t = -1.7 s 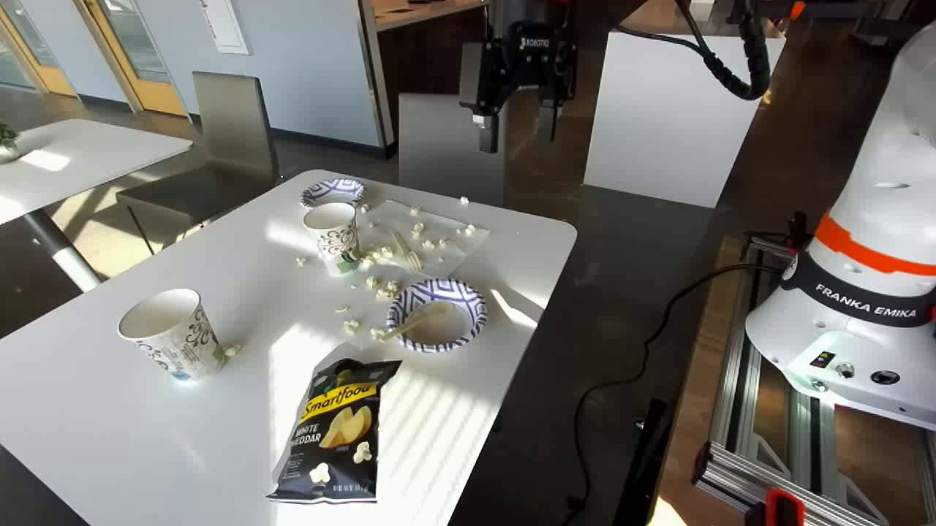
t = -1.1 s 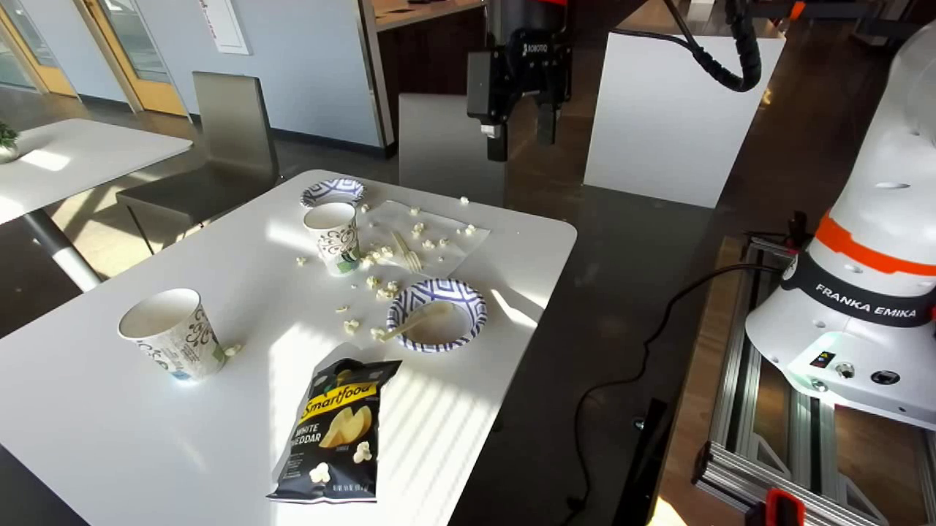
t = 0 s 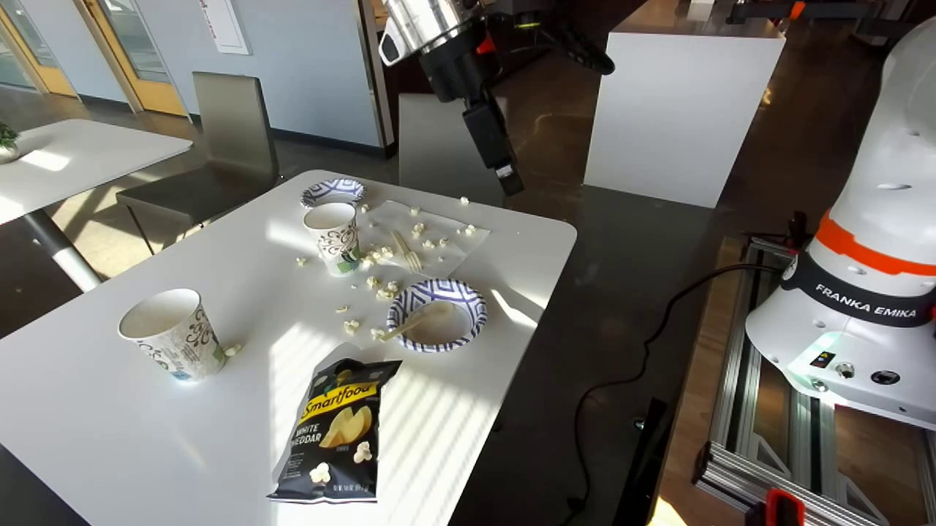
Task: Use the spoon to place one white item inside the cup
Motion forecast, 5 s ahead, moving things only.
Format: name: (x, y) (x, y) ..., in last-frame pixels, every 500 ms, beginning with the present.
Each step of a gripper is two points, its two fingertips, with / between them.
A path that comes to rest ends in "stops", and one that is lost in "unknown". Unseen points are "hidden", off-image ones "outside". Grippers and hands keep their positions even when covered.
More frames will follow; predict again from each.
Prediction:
gripper: (512, 165)/(517, 189) (498, 172)/(505, 197) (490, 169)/(509, 195) (453, 196)/(487, 226) (453, 196)/(487, 225) (403, 205)/(439, 238) (395, 259)/(439, 288) (398, 287)/(444, 309) (418, 287)/(449, 301) (423, 296)/(451, 311) (409, 309)/(433, 324)

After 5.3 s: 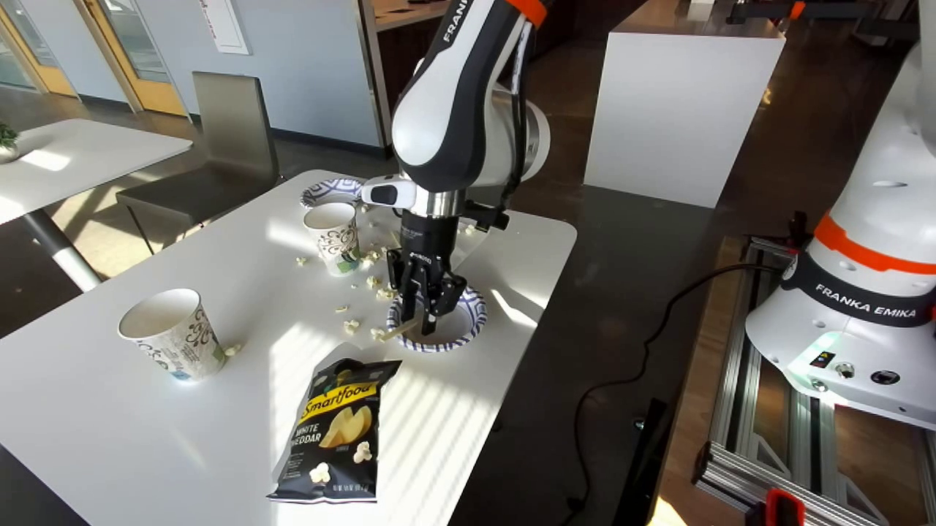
cream plastic spoon: (415, 321) (402, 305) (372, 301) (333, 303) (299, 307) (291, 315) (293, 319) (294, 326) (300, 330) (303, 330) (314, 328)
gripper: (408, 319)/(428, 332) (409, 317)/(415, 321) (332, 272)/(338, 276) (299, 300)/(304, 304) (292, 308)/(296, 312) (287, 316)/(290, 320) (288, 321)/(292, 326) (289, 327)/(292, 332) (294, 331)/(297, 336) (296, 332)/(300, 337) (308, 330)/(312, 335)

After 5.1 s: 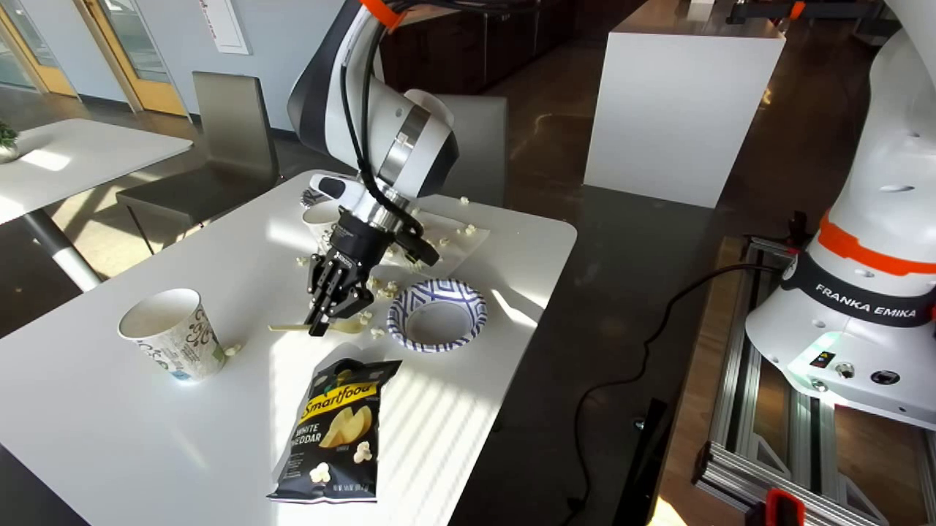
cream plastic spoon: (317, 327) (330, 324) (340, 323) (354, 315) (363, 307) (372, 299) (365, 297) (342, 293) (328, 296) (346, 303) (359, 290)
white popcorn piece: (366, 317) (375, 313) (379, 311) (380, 305) (380, 305) (380, 305) (380, 305) (380, 305) (380, 305) (383, 298) (388, 283)
gripper: (311, 330)/(316, 334) (323, 328)/(327, 333) (333, 327)/(337, 331) (350, 319)/(354, 323) (364, 309)/(368, 313) (368, 301)/(372, 304) (364, 300)/(368, 304) (330, 290)/(334, 294) (321, 297)/(325, 302) (341, 311)/(345, 315) (356, 292)/(360, 296)

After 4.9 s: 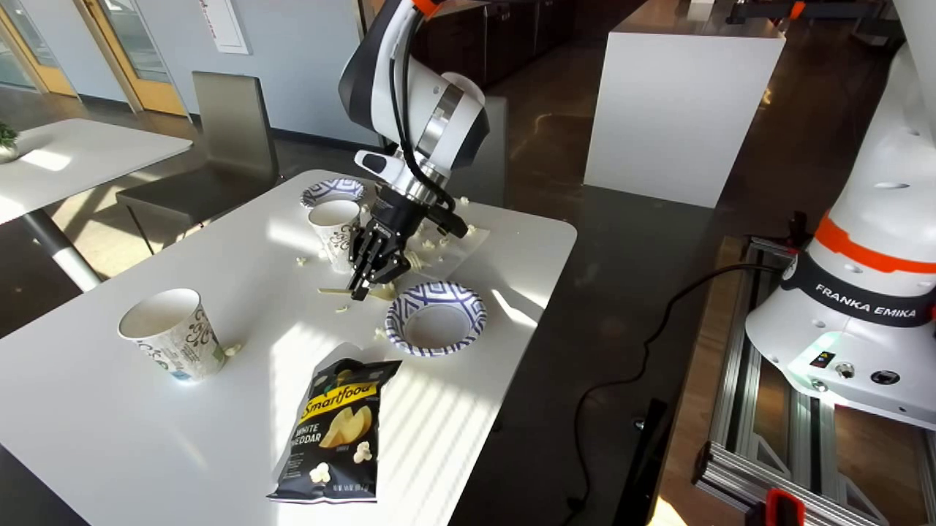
cream plastic spoon: (358, 292) (361, 284) (363, 280) (365, 276) (370, 269) (376, 266) (374, 263) (373, 265) stops
gripper: (353, 295)/(357, 299) (355, 287)/(360, 291) (354, 284)/(359, 288) (357, 279)/(362, 283) (363, 272)/(368, 276) (368, 269)/(373, 272) (366, 265)/(371, 269) (366, 264)/(372, 268) (366, 267)/(371, 271) (361, 272)/(366, 276) (360, 271)/(364, 276)

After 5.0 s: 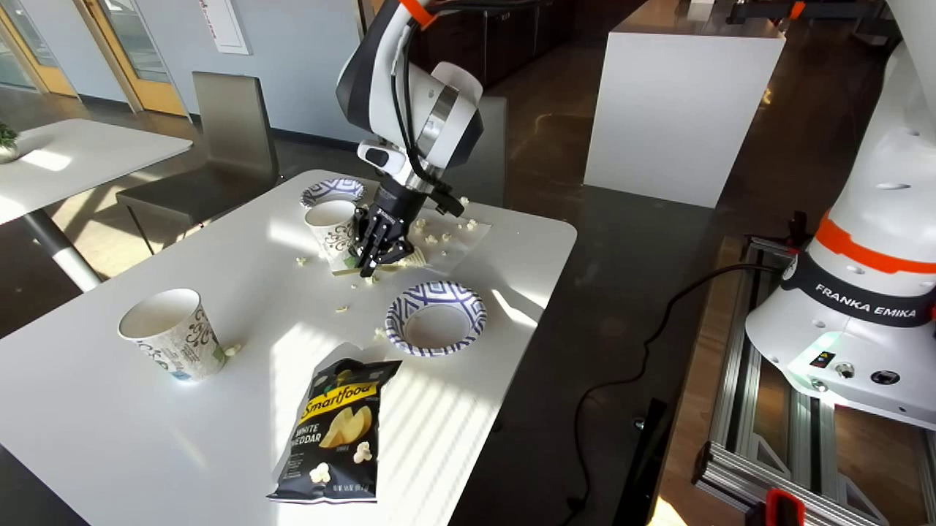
cream plastic spoon: (367, 269) (367, 263) (375, 259) (380, 261) (382, 266) (385, 270) (385, 276) (371, 263) (342, 234) (311, 209) (290, 199)
gripper: (360, 271)/(364, 276) (359, 265)/(363, 269) (369, 259)/(372, 263) (373, 262)/(376, 266) (375, 269)/(379, 272) (378, 273)/(383, 276) (380, 279)/(385, 282) (368, 266)/(374, 270) (334, 235)/(341, 238) (305, 210)/(311, 214) (284, 201)/(289, 205)

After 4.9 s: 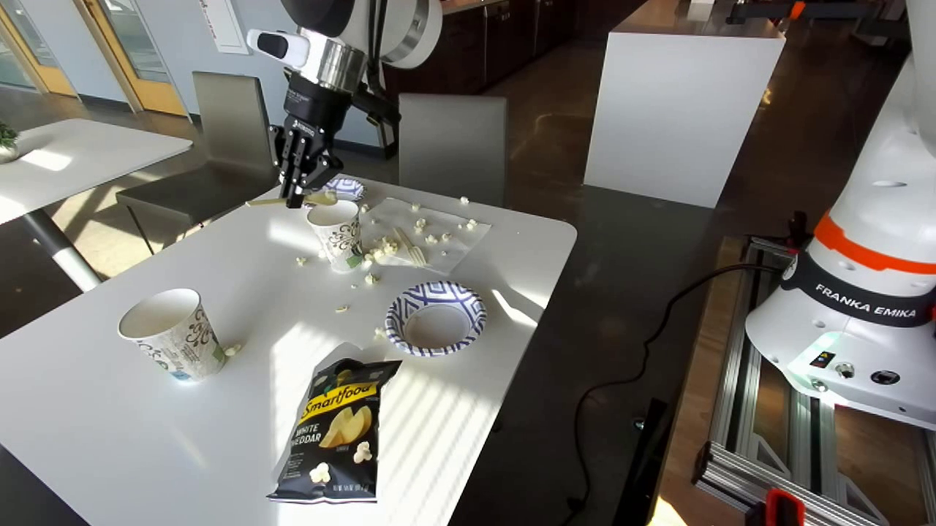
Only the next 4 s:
cream plastic spoon: (292, 200) (283, 196) (272, 194) (265, 196) (312, 241) (367, 265) (410, 268) (420, 275) (429, 281)
gripper: (288, 203)/(294, 206) (278, 198)/(283, 202) (262, 193)/(266, 198) (257, 195)/(260, 199) (291, 242)/(295, 245) (370, 269)/(374, 273) (412, 270)/(416, 273) (405, 264)/(421, 278) (396, 197)/(409, 223)

